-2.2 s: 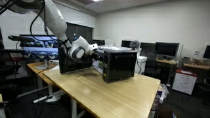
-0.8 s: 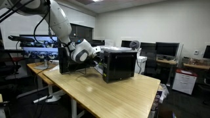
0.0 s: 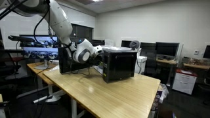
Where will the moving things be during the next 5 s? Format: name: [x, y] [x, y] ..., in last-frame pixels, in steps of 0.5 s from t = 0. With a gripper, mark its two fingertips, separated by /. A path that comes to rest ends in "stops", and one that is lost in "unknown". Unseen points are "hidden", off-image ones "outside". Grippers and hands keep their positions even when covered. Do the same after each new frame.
gripper: [107, 64]/[100, 63] [107, 64]/[100, 63] [106, 64]/[100, 63] [104, 66]/[99, 65] [101, 65]/[101, 65] [100, 63]/[100, 62] [97, 59]/[97, 59] [99, 64]/[96, 63] [102, 67]/[95, 64] [104, 68]/[97, 66] [104, 67]/[97, 65]

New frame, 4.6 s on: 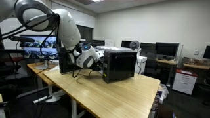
green snack bag: [104, 67] [104, 67] [104, 67] hidden hidden [106, 66] [105, 65] [102, 63] [99, 62] [96, 60] [94, 59]
gripper: [104, 68]/[97, 66] [104, 67]/[97, 65] [104, 66]/[97, 64] [103, 66]/[99, 65] [101, 65]/[101, 65] [99, 64]/[99, 64] [98, 63]/[98, 63] [93, 60]/[93, 60] [92, 57]/[92, 57] [90, 52]/[90, 52] [89, 51]/[89, 51]

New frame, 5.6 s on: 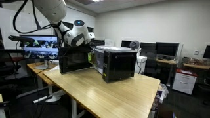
green snack bag: [93, 59] [88, 56] [90, 49] [88, 41] [95, 36] [106, 38] [111, 38] [108, 30] [113, 31] [115, 39] [116, 42]
gripper: [88, 51]/[88, 51] [83, 48]/[83, 48] [85, 43]/[85, 43] [83, 35]/[83, 35] [88, 28]/[88, 28] [100, 28]/[99, 28] [107, 32]/[107, 32] [101, 23]/[101, 23] [108, 24]/[107, 24] [110, 32]/[110, 32] [110, 35]/[110, 35]

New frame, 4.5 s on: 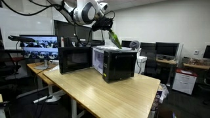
green snack bag: [115, 39] [116, 42] [116, 42] [116, 43] [115, 46] stops
gripper: [110, 31]/[110, 31] [110, 35]/[110, 35] [109, 36]/[109, 36] [109, 36]/[109, 36] [112, 35]/[107, 37] [113, 35]/[106, 37] [112, 34]/[103, 37] [104, 31]/[96, 33] [94, 28]/[85, 28] [86, 32]/[77, 31] [83, 35]/[75, 33]

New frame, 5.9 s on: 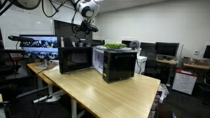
gripper: [84, 37]/[76, 35] [83, 39]/[76, 36] [77, 39]/[70, 37] [73, 42]/[66, 39] [70, 41]/[64, 37] [71, 40]/[65, 36] [71, 40]/[65, 36] [71, 41]/[65, 37] [77, 46]/[70, 42] [80, 49]/[72, 45] [77, 50]/[69, 45]

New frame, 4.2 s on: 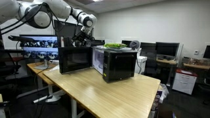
black microwave door: [76, 60] [77, 61] [80, 62] [90, 63] [95, 63] stops
gripper: [79, 48]/[72, 44] [78, 49]/[70, 45] [78, 50]/[70, 45] [77, 56]/[70, 50] [76, 58]/[71, 53] [77, 59]/[73, 54] [77, 60]/[75, 56] [73, 57]/[71, 53] [79, 60]/[76, 58] [90, 61]/[85, 63] [95, 61]/[90, 64]

